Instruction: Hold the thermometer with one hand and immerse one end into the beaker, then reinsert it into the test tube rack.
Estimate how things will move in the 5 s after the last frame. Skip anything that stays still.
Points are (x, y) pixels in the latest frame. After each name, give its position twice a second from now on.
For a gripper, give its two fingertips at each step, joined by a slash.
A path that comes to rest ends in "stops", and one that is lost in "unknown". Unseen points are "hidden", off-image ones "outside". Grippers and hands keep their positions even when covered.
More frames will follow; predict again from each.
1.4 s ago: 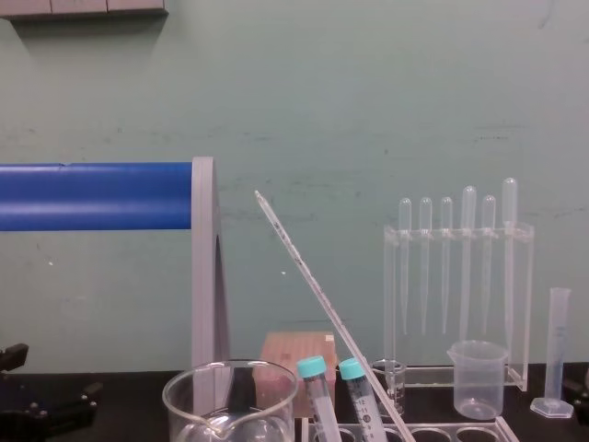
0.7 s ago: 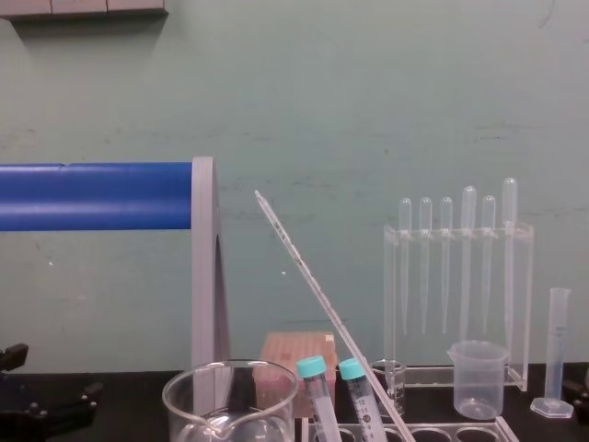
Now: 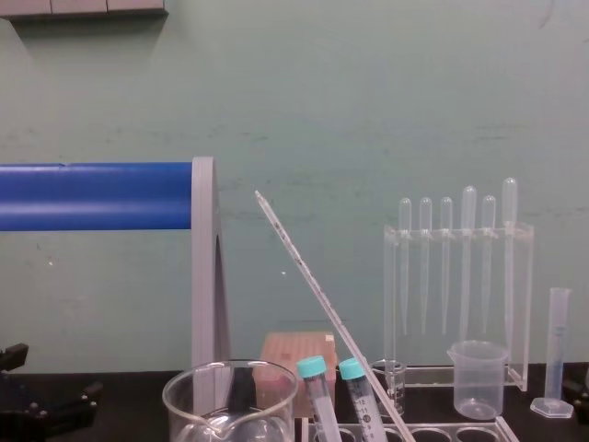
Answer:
glass thermometer: (369, 371) (369, 371) (369, 371) (369, 371) (369, 371) (369, 371) (369, 371) (369, 371) (370, 369) (372, 361) (379, 304)
right gripper: (578, 407)/(587, 379) (567, 373)/(587, 353) (556, 340)/(587, 327) (523, 310)/(563, 301) (402, 296)/(441, 275) (334, 296)/(373, 268) (301, 303)/(342, 275) (277, 308)/(315, 282) (289, 298)/(307, 284) (301, 285)/(313, 277) (327, 222)/(336, 217)

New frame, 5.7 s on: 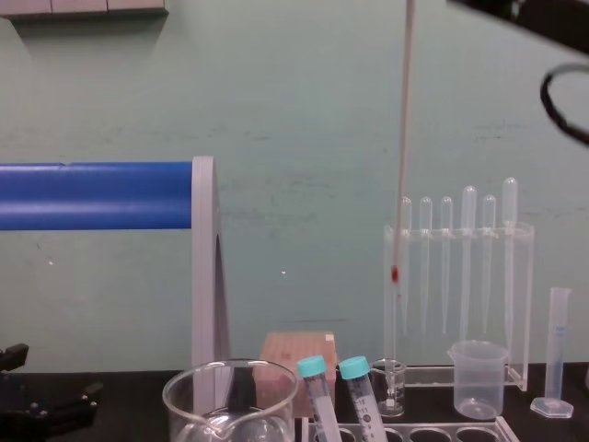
glass thermometer: (407, 67) (302, 105) (216, 153) (205, 239) (204, 287) (209, 300) (211, 296) (213, 291) (215, 287) (213, 286) (209, 285)
right gripper: (399, 0)/(409, 0) (286, 20)/(296, 21) (191, 58)/(202, 59) (175, 152)/(186, 152) (171, 201)/(183, 200) (176, 211)/(188, 209) (178, 206)/(189, 205) (179, 202)/(190, 201) (182, 199)/(193, 197) (179, 200)/(190, 198) (175, 200)/(186, 198)

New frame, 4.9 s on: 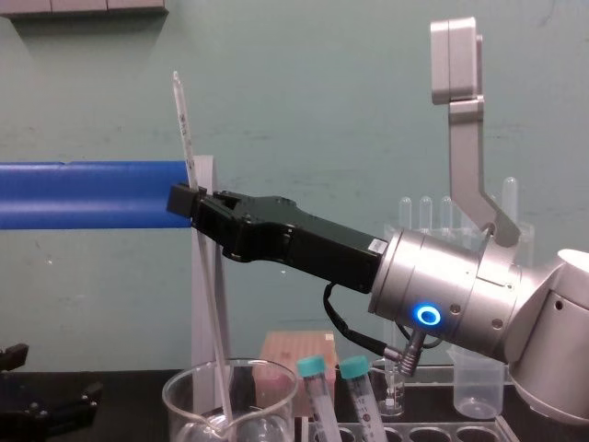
glass thermometer: (210, 285) (208, 285) (207, 284) (207, 287) (207, 292) (207, 294) (207, 297) (208, 260) (254, 103) (413, 95) (464, 201)
right gripper: (175, 200)/(187, 198) (173, 199)/(185, 197) (172, 199)/(184, 197) (172, 202)/(184, 200) (172, 206)/(184, 204) (172, 208)/(184, 206) (172, 210)/(184, 208) (175, 171)/(187, 170) (229, 11)/(240, 13) (402, 14)/(411, 13) (444, 81)/(454, 79)

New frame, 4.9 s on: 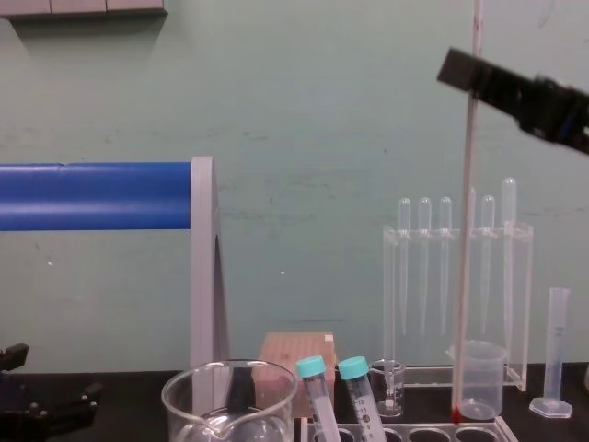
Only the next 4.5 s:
glass thermometer: (467, 194) (453, 228) (433, 271) (426, 299) (420, 327) (411, 352) (390, 369) (382, 376) stops
right gripper: (448, 68)/(458, 66) (430, 134)/(439, 130) (405, 184)/(414, 180) (392, 210)/(401, 205) (379, 235)/(388, 231) (367, 257)/(378, 250) (354, 260)/(380, 245) (423, 258)/(468, 244) (518, 293)/(569, 285) (549, 352)/(587, 346)

